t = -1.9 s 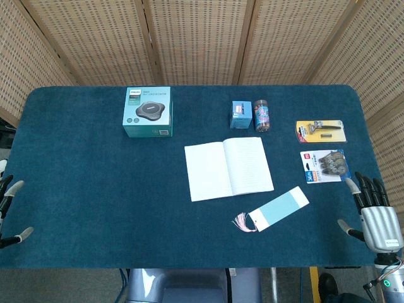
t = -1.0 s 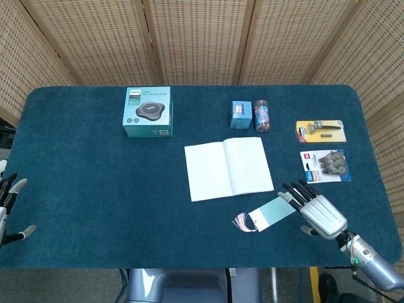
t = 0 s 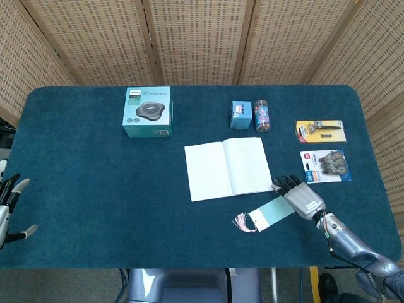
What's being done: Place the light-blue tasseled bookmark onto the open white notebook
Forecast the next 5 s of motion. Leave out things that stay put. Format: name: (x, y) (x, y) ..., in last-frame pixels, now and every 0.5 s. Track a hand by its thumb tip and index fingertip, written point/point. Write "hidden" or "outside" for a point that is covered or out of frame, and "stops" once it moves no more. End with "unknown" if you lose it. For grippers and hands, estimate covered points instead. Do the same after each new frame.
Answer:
light-blue tasseled bookmark: (276, 210) (276, 210) (276, 210) (285, 214) (289, 219) stops
right robot hand: (294, 212)/(272, 186) (295, 213)/(275, 190) (302, 215)/(282, 193) (314, 221)/(293, 197) (320, 229)/(299, 204) (314, 232)/(293, 204) (305, 233)/(285, 206) (301, 234)/(282, 209) (299, 233)/(280, 209) stops

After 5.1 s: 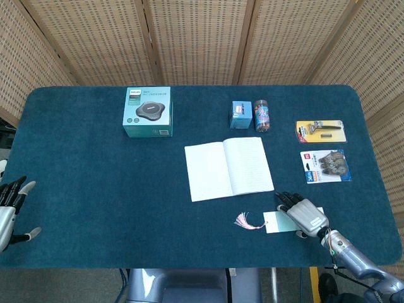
light-blue tasseled bookmark: (290, 220) (290, 220) (288, 218) (293, 206) (278, 176) (225, 157) (212, 151) (208, 158) (203, 160) stops
left robot hand: (41, 228)/(35, 182) (41, 228)/(35, 182) (40, 228)/(35, 182) (39, 229)/(33, 182) (37, 225)/(30, 179) (33, 218)/(23, 173) (34, 216)/(24, 171) (36, 216)/(26, 172) (36, 217)/(27, 172) (39, 217)/(32, 173) (39, 217)/(32, 173)
right robot hand: (297, 233)/(278, 209) (295, 232)/(278, 210) (294, 230)/(277, 208) (297, 217)/(281, 194) (285, 189)/(266, 166) (213, 170)/(203, 162) (219, 159)/(189, 161) (219, 162)/(190, 170) (218, 161)/(186, 169) (208, 169)/(180, 165) (199, 174)/(176, 160)

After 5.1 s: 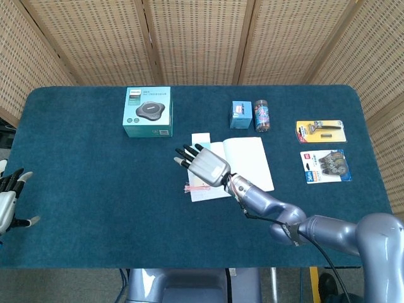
light-blue tasseled bookmark: (201, 160) (201, 160) (201, 160) (203, 161) (210, 163) (220, 165) (219, 170) (216, 173) stops
right robot hand: (198, 175)/(175, 158) (200, 180)/(180, 167) (206, 182)/(188, 171) (215, 184)/(200, 176) (225, 187)/(211, 179) (236, 191)/(223, 182) (233, 195)/(220, 187) (224, 195)/(210, 186) (219, 189)/(201, 175) (219, 177)/(201, 161) (214, 177)/(197, 164)

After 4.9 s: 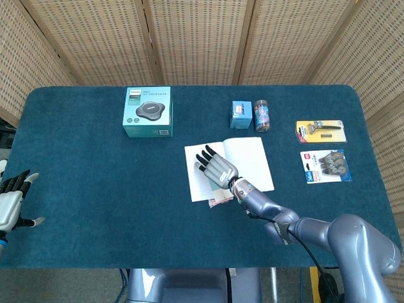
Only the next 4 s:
right robot hand: (213, 177)/(196, 164) (217, 177)/(202, 165) (220, 176)/(206, 163) (220, 177)/(206, 164) (217, 177)/(203, 164) (218, 175)/(203, 162) (219, 176)/(204, 162) (231, 179)/(213, 160) (265, 175)/(244, 143)

